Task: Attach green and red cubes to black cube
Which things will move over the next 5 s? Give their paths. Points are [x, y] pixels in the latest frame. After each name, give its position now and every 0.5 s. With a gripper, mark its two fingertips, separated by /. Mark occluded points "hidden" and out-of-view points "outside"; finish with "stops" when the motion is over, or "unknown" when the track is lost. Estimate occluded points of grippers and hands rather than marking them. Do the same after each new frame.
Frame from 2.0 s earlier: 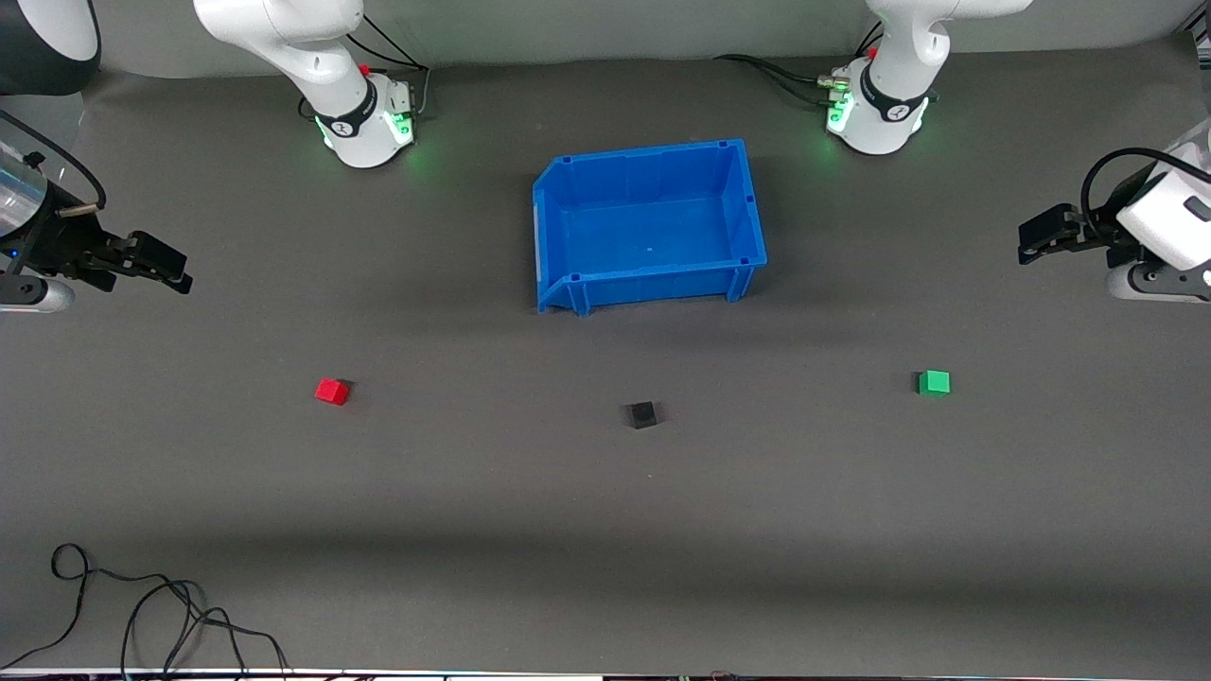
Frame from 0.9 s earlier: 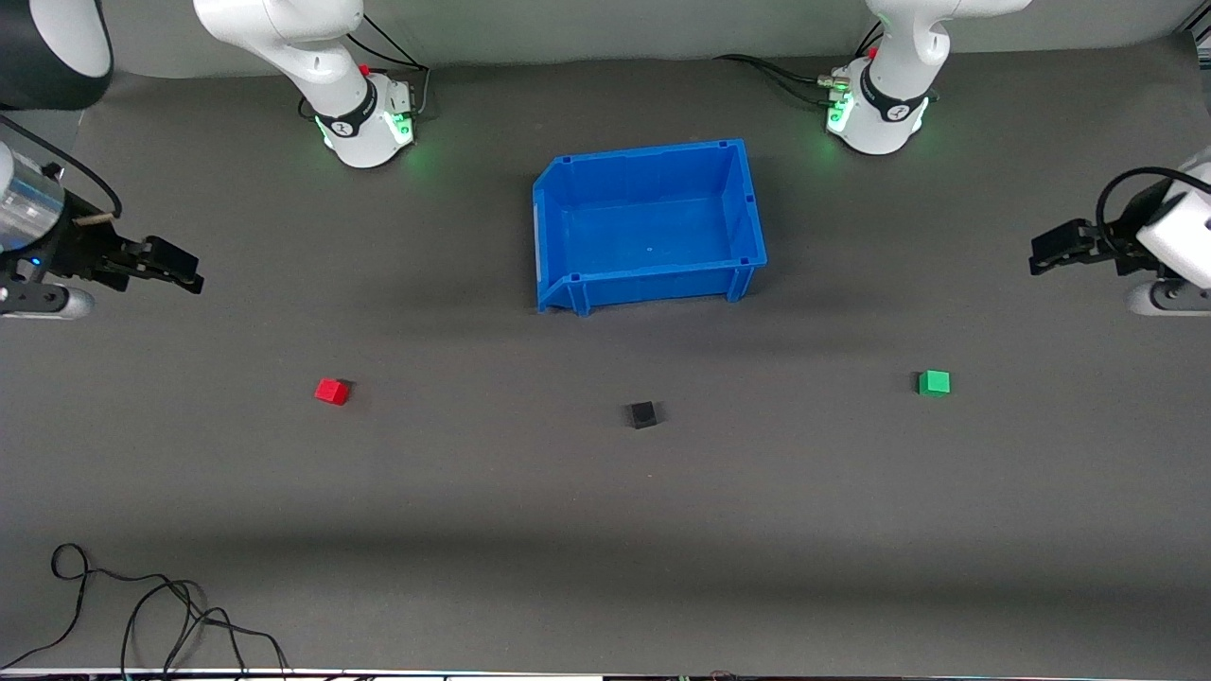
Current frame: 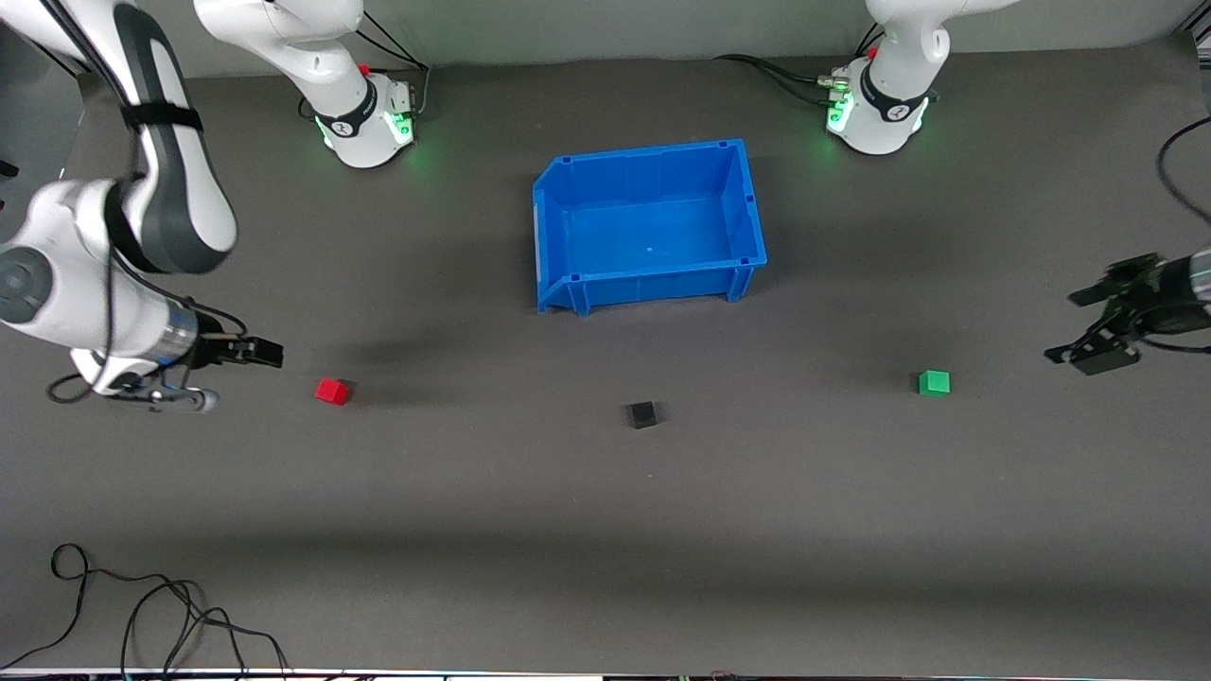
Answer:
red cube: [333, 392] [333, 392] [333, 392] [333, 392] [337, 393] [355, 398] [415, 424] [481, 442] [546, 431] [597, 414] [606, 415]
green cube: [935, 382] [935, 382] [935, 382] [935, 382] [935, 383] [936, 385] [935, 402] [860, 409] [771, 406] [712, 407] [682, 416]
robot's left gripper: [1047, 358]/[1068, 306] [1006, 373]/[1006, 322] [971, 394]/[964, 345] [942, 407]/[935, 360] [940, 406]/[933, 362] [935, 396]/[932, 377] [944, 414]/[940, 393] [857, 422]/[852, 400] [765, 419]/[760, 398] [706, 421]/[700, 402] [683, 429]/[677, 410]
robot's right gripper: [224, 359]/[279, 362] [276, 379]/[323, 384] [295, 387]/[337, 394] [309, 388]/[344, 396] [320, 391]/[338, 395] [339, 395]/[355, 403] [411, 418]/[421, 434] [479, 441]/[484, 460] [541, 429]/[547, 449] [600, 409]/[607, 427] [603, 410]/[611, 428]

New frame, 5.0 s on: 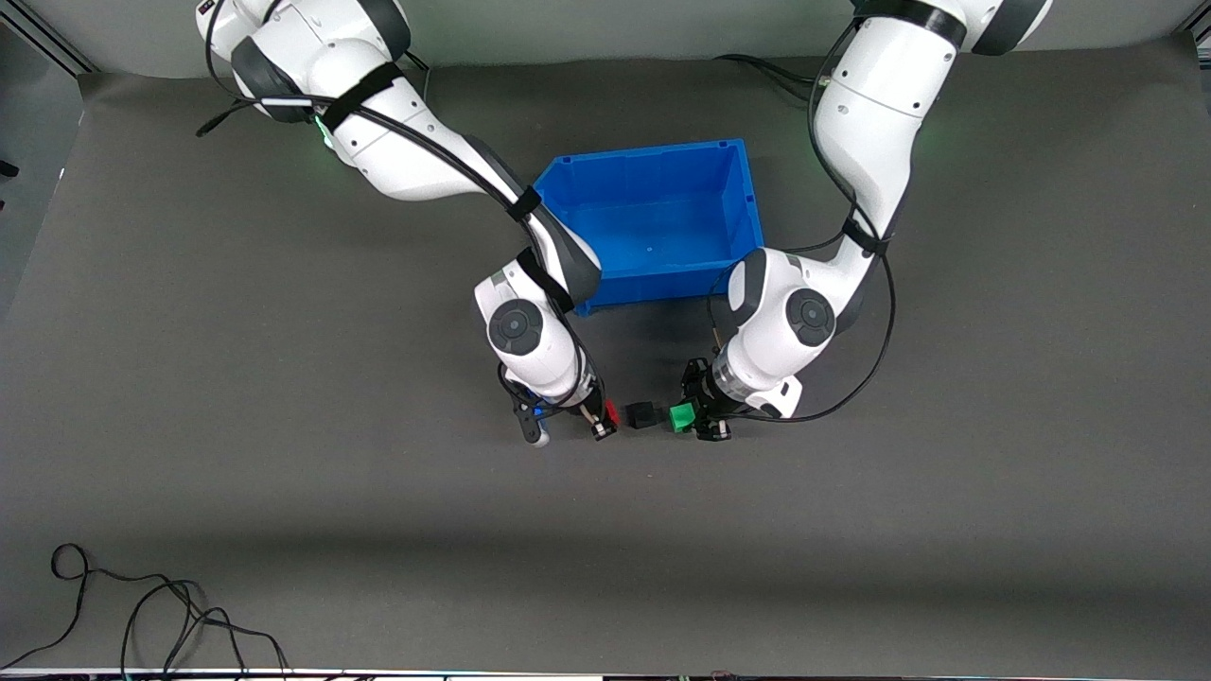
green cube: [683, 416] [674, 411] [668, 405] [662, 411] stops
robot's left gripper: [684, 429]/[678, 410] [675, 423]/[670, 404] [668, 418]/[662, 399] [663, 423]/[657, 404] [658, 423]/[651, 405] [663, 437]/[650, 391] [724, 441]/[732, 392] [862, 418]/[893, 373] [982, 370]/[1039, 349] [1048, 324]/[1123, 319] [1058, 290]/[1140, 290]
robot's right gripper: [603, 409]/[610, 427] [607, 418]/[614, 436] [611, 421]/[619, 439] [614, 419]/[621, 437] [614, 419]/[621, 437] [605, 411]/[621, 450] [558, 423]/[573, 468] [441, 375]/[473, 421] [220, 300]/[272, 332] [62, 271]/[123, 283] [108, 276]/[167, 284]

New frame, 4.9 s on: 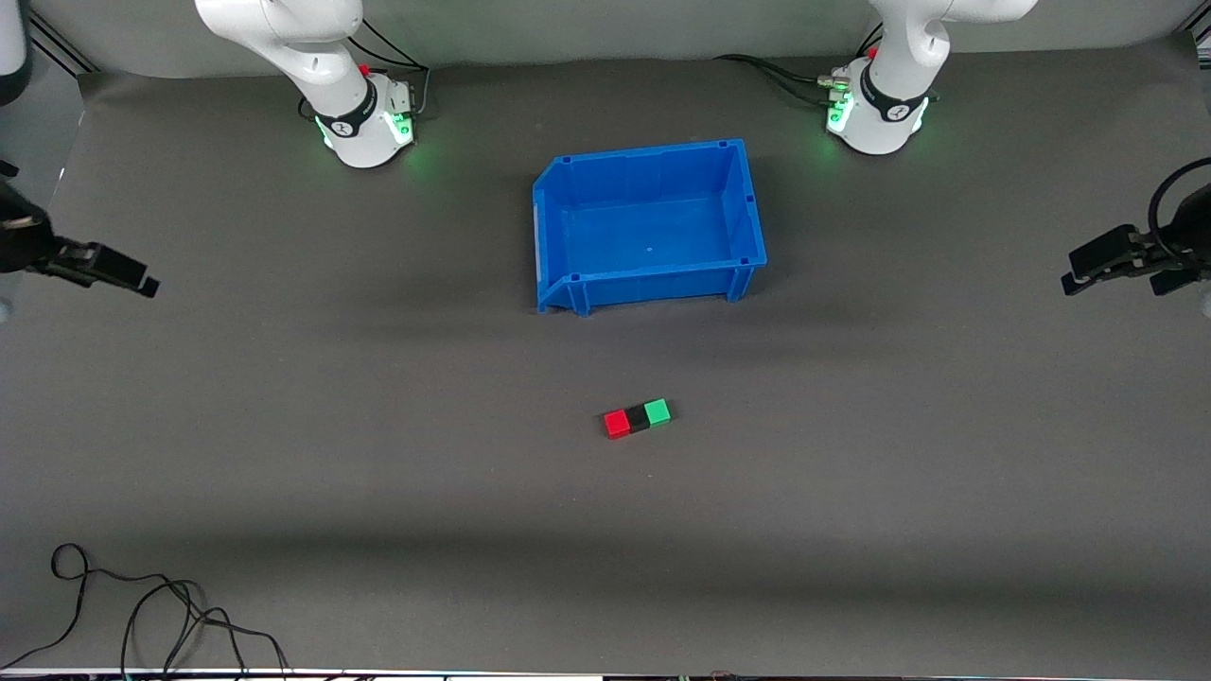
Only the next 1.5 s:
robot's left gripper: [1066, 293]/[1148, 293] [1028, 277]/[1109, 281] [1038, 270]/[1120, 273] [1035, 262]/[1118, 266]

